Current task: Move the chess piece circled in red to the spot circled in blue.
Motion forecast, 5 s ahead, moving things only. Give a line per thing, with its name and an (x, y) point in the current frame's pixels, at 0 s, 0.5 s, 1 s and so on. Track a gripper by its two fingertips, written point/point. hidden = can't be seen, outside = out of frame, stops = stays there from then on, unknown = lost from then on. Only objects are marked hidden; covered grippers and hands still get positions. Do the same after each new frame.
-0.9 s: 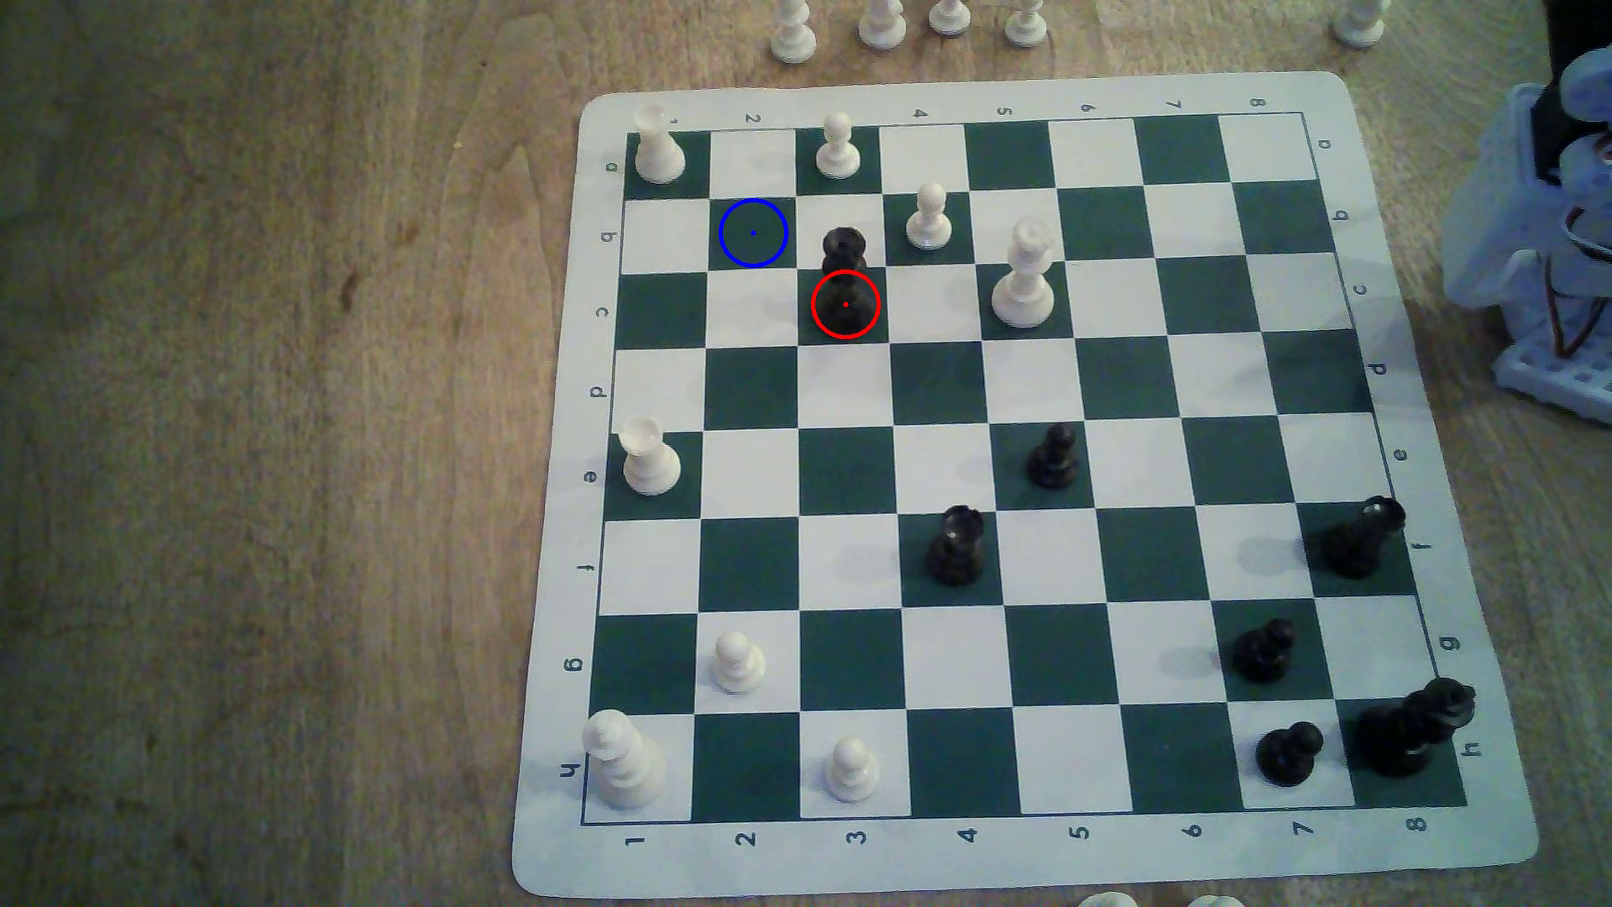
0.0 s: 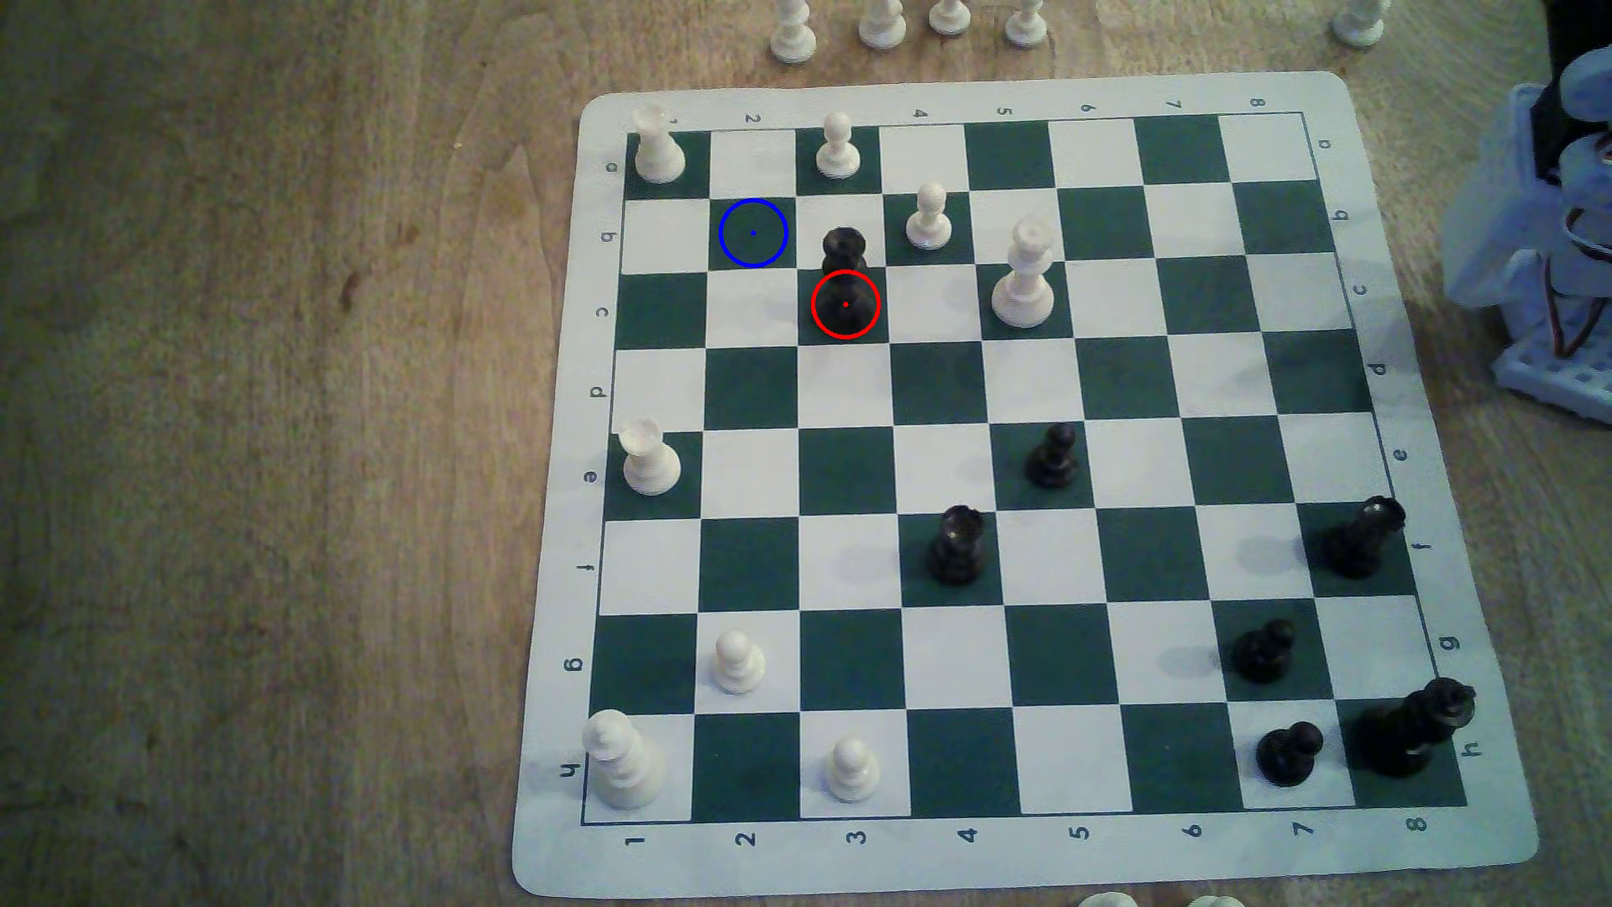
black chess queen: (846, 282) (846, 282) (846, 282) (846, 282) (846, 282) (846, 282) (846, 282) (841, 287) (830, 261) (815, 204) (777, 177)
gripper: outside outside (1130, 105)/(1130, 105) (1005, 255)/(993, 213) (898, 241)/(892, 190) (839, 259)/(838, 211) (833, 281)/(833, 238) (829, 312)/(828, 274) (823, 306)/(823, 288) (825, 264)/(826, 250) (742, 193)/(744, 180)

